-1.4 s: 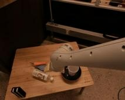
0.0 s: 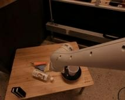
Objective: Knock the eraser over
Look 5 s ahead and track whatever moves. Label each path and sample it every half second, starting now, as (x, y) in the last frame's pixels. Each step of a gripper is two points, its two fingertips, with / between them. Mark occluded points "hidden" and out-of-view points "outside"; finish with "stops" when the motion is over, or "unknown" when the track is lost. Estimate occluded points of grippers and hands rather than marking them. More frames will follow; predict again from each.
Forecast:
robot's right gripper: (44, 71)/(60, 70) (44, 71)/(60, 70) (44, 71)/(60, 70) (43, 71)/(60, 70) (33, 74)/(50, 70) (29, 78)/(35, 74) (23, 88)/(24, 87) (23, 95)/(24, 94) outside/(23, 99) outside outside

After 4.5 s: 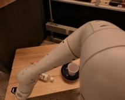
black eraser with white stripes: (19, 92) (19, 92) (19, 92) (19, 92) (19, 92) (19, 92) (19, 92) (19, 92) (19, 91) (20, 87) (20, 84)
robot's right gripper: outside outside outside (15, 97)/(16, 96) (22, 87)/(23, 87) (17, 91)/(18, 90) (14, 95)/(16, 94) (14, 99)/(15, 98) (13, 99)/(14, 99) (14, 94)/(15, 93) (17, 87)/(18, 86)

